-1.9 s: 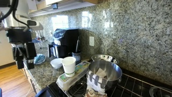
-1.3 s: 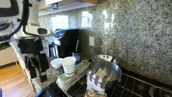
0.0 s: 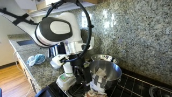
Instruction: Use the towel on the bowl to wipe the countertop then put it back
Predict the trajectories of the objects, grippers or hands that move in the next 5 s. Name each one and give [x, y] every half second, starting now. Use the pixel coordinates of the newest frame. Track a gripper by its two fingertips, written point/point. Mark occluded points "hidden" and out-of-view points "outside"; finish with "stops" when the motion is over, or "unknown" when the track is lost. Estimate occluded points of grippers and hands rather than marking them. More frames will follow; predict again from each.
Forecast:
gripper: [88, 90]/[79, 84] [92, 88]/[83, 81] [96, 85]/[86, 79] [95, 83]/[86, 77] [89, 84]/[84, 77] [88, 84]/[83, 77] [89, 84]/[84, 77] [92, 85]/[86, 78] [95, 88]/[87, 80] [97, 86]/[88, 80] [98, 86]/[87, 80]

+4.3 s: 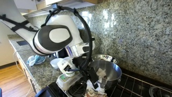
printed dish towel: [96, 84] [96, 84] [96, 84] [96, 84] [96, 84] [96, 84] [96, 84] [96, 84] [95, 83] [96, 80] [96, 76]
gripper: [96, 88]/[87, 81] [97, 87]/[87, 81] [98, 85]/[87, 80] [97, 85]/[86, 81] [95, 85]/[89, 83] [92, 85]/[92, 85] [92, 85]/[92, 85] [94, 79]/[94, 79] [95, 73]/[95, 73] [95, 69]/[95, 69] [93, 65]/[92, 65]

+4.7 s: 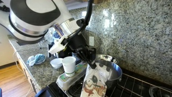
printed dish towel: [96, 79] [96, 74] [96, 68] [96, 63] [93, 52] [89, 41] [84, 38] [82, 38] stops
gripper: [95, 67]/[94, 67] [92, 62]/[92, 62] [95, 51]/[94, 51] [94, 37]/[93, 38] [90, 20]/[89, 21] [87, 6]/[86, 7] [82, 5]/[81, 6] [79, 7]/[78, 7] stops

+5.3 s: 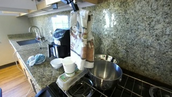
printed dish towel: [82, 39] [78, 41] [69, 43] [63, 49] [58, 56] [56, 59] [56, 60] [52, 65] [48, 72] [47, 74] [48, 75]
gripper: [77, 10]/[77, 10] [71, 14]/[71, 14] [66, 21]/[65, 21] [60, 32]/[60, 32] [55, 40]/[55, 40] [53, 43]/[53, 43] [53, 43]/[53, 43] [49, 50]/[49, 50] [41, 61]/[41, 61] [37, 68]/[36, 68] [38, 69]/[38, 69]

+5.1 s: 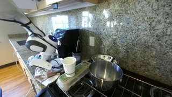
printed dish towel: [48, 75] [49, 78] [46, 76] [45, 74] [45, 75] [43, 76] [42, 73] [43, 73] [43, 74] [45, 73] [46, 72]
white paper cup: [69, 67] [70, 69] [74, 96] hidden hidden hidden hidden hidden hidden hidden hidden
small white bowl: [57, 63] [58, 63] [57, 63] [58, 63] [62, 62] [62, 62] [62, 62] [62, 62] stops
gripper: [41, 70]/[40, 70] [46, 74]/[45, 74] [39, 72]/[39, 72] [43, 66]/[42, 66] [47, 69]/[47, 69] [43, 71]/[43, 71] [42, 65]/[42, 65] [48, 66]/[47, 66] [49, 66]/[49, 66] [50, 63]/[49, 63] [54, 61]/[53, 61]

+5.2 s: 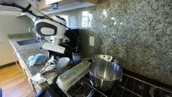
printed dish towel: [46, 72] [52, 71] [59, 69] [68, 64] [74, 59] [78, 58] [83, 62] [85, 64] [87, 66] [87, 68] [87, 70]
egg carton: [73, 75] [73, 75] [73, 75] [73, 75] [74, 75] [75, 76] [77, 79] [78, 80] stops
gripper: [56, 59]/[55, 59] [60, 57]/[60, 57] [69, 54]/[69, 54] [78, 49]/[77, 48] [83, 44]/[83, 44] [88, 40]/[88, 40] [90, 40]/[90, 40] [94, 40]/[94, 40] [98, 41]/[97, 41] [95, 48]/[94, 48] [92, 56]/[91, 56]

